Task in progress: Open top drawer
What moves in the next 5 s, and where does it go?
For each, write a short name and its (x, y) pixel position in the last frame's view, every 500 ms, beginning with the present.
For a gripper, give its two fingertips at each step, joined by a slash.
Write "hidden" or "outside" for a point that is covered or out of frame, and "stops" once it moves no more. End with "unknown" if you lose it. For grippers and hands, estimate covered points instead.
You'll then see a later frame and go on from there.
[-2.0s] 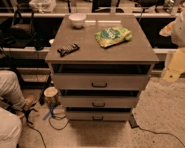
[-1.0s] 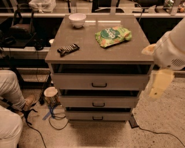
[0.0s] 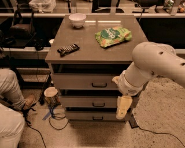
robot gripper: (113, 79)/(120, 118) (115, 75)/(121, 113) (122, 69)/(127, 102) (127, 66)/(131, 94) (127, 67)/(131, 93) (125, 71)/(126, 89) (124, 74)/(125, 82) (124, 75)/(125, 82) (124, 75)/(125, 83) stops

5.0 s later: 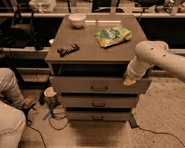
grey top drawer: (100, 74) (100, 73) (100, 73) (100, 73) (100, 74) (100, 77) (101, 82) (101, 82) (100, 81) (100, 80) (100, 79)
robot gripper: (124, 76)/(125, 84) (124, 73)/(127, 93) (125, 69)/(128, 97) (125, 70)/(127, 97) (126, 75)/(128, 94) (129, 81)/(129, 93) (130, 88)/(132, 97) (130, 88)/(131, 97) (130, 86)/(131, 98) (129, 83)/(130, 98) (128, 79)/(132, 103)

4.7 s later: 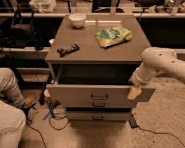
grey top drawer: (100, 79) (100, 79) (100, 79) (100, 81) (101, 84) (101, 86) (101, 88) (101, 88) (101, 89) (101, 91) (101, 95)
robot gripper: (129, 82)/(130, 99) (128, 78)/(132, 106) (127, 81)/(133, 111) (128, 86)/(134, 110) (131, 91)/(134, 103) (131, 91)/(136, 107) (132, 86)/(142, 119) (130, 91)/(139, 120) (130, 97)/(136, 116) (132, 102)/(136, 114) (134, 108)/(138, 118)

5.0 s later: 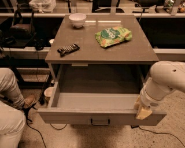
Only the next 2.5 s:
robot gripper: (134, 108)/(138, 118) (134, 108)/(138, 118) (135, 108)/(139, 119) (136, 105)/(140, 118) (140, 90)/(148, 117) (143, 80)/(154, 116)

